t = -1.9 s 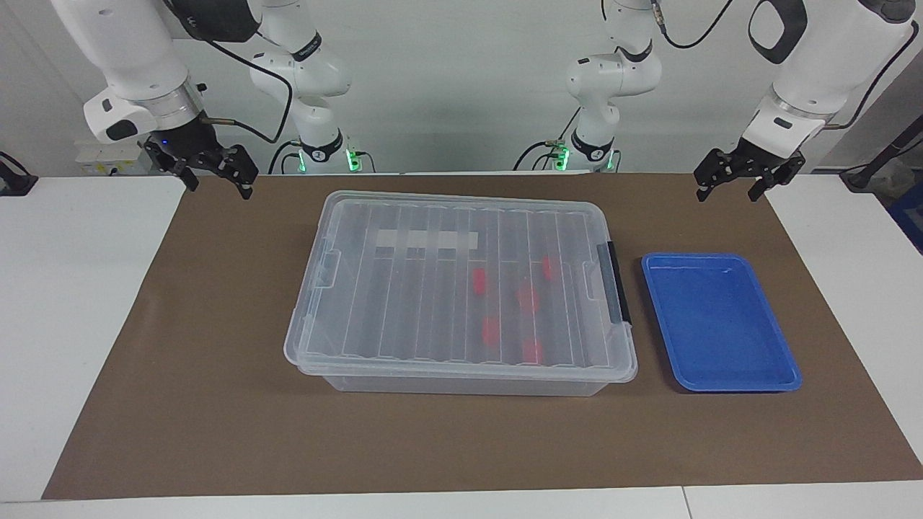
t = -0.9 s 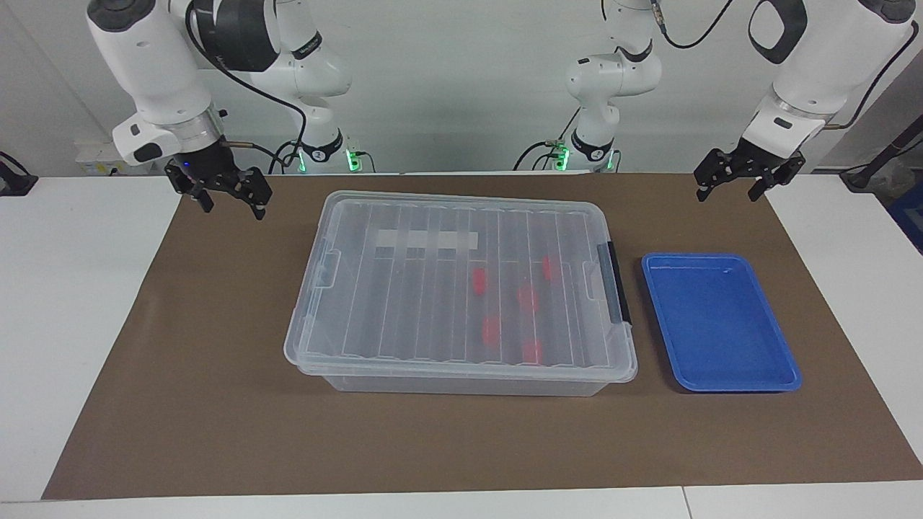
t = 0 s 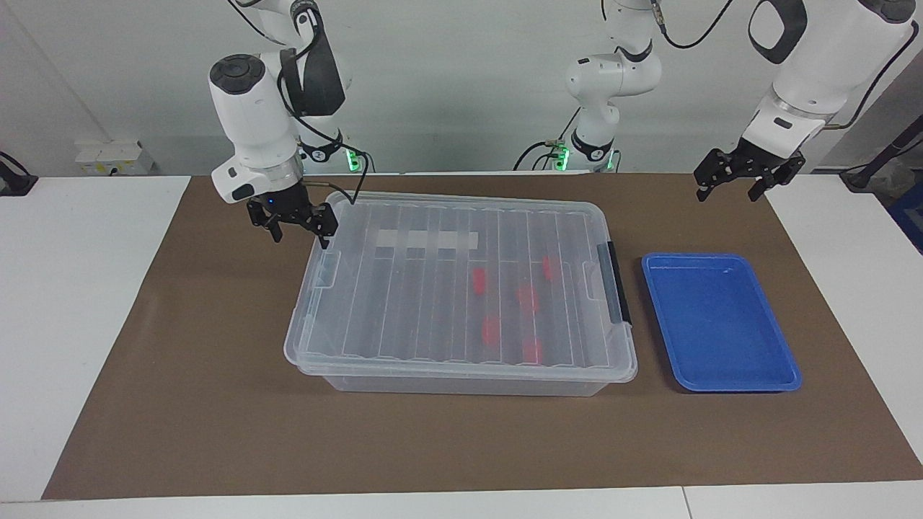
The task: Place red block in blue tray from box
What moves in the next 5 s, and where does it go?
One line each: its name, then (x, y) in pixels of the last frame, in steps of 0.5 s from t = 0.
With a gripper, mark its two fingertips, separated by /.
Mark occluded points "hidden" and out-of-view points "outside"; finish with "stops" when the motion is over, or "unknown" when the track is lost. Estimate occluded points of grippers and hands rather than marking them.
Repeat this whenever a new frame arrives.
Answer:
clear plastic box lid: (461, 283) (461, 283) (446, 282) (405, 279) (383, 278) (353, 276) (338, 275) (332, 274) stops
robot's left gripper: (701, 198)/(749, 197) (701, 197)/(749, 196) (700, 195)/(748, 195) (655, 223)/(701, 216) (565, 250)/(603, 239) (533, 288)/(569, 276) (517, 300)/(552, 290) (512, 294)/(546, 284) (512, 295)/(542, 286) (518, 296)/(533, 291) (517, 296)/(528, 292)
robot's right gripper: (280, 240)/(324, 246) (283, 236)/(325, 242) (267, 235)/(310, 240) (228, 237)/(271, 240) (191, 235)/(235, 236) (171, 232)/(215, 233) (166, 231)/(210, 232) (163, 230)/(207, 232) (154, 228)/(199, 230) (165, 208)/(212, 213) (189, 183)/(238, 193)

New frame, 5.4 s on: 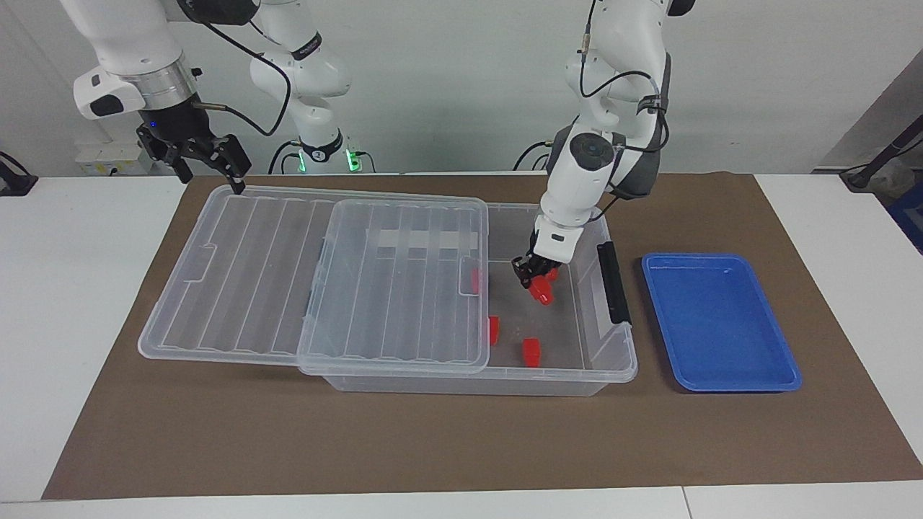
clear plastic box lid: (327, 274) (327, 274) (327, 274) (327, 274) (327, 274) (327, 274) (327, 274) (337, 275) (368, 277) (413, 279) (451, 282)
red block: (541, 288) (613, 275) (686, 261) (731, 265) (740, 289) (718, 304) (712, 310) (706, 315) stops
robot's left gripper: (524, 285)/(535, 281) (565, 256)/(577, 250) (672, 247)/(684, 243) (743, 258)/(759, 258) (722, 282)/(737, 282) (702, 296)/(716, 295) (693, 305)/(706, 305) (690, 306)/(708, 306) (697, 297)/(717, 297) (724, 243)/(747, 242) (695, 218)/(721, 218)
robot's right gripper: (189, 180)/(238, 191) (212, 193)/(259, 204) (221, 197)/(268, 207) (221, 196)/(269, 206) (199, 216)/(220, 221) (170, 245)/(170, 245) (168, 263)/(169, 263) (189, 267)/(189, 267) (233, 264)/(234, 264) (272, 264)/(273, 264) (300, 263)/(301, 263)

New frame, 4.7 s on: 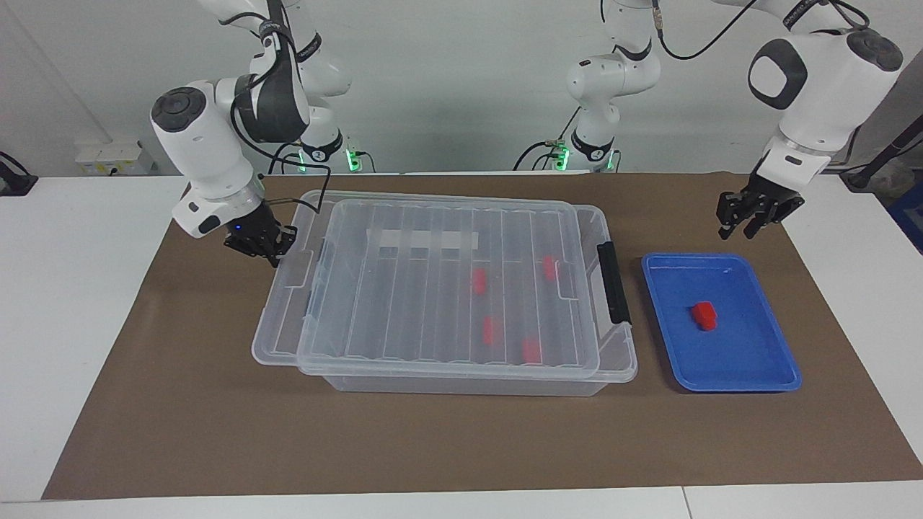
clear plastic box lid: (430, 280) (460, 283) stops
robot's left gripper: (716, 229)/(740, 227) (682, 219)/(708, 219) (658, 239)/(681, 238) (666, 263)/(686, 262) (658, 254)/(688, 253) (653, 233)/(684, 232) (651, 228)/(683, 226) (651, 228)/(695, 224) (667, 206)/(713, 203) (675, 190)/(722, 187) (675, 190)/(722, 186)
robot's right gripper: (283, 264)/(284, 264) (305, 263)/(305, 263) (296, 260)/(304, 259) (230, 241)/(273, 246) (194, 209)/(241, 221) (203, 188)/(250, 200) (208, 188)/(255, 199) (205, 189)/(254, 197) (198, 186)/(247, 195) stops

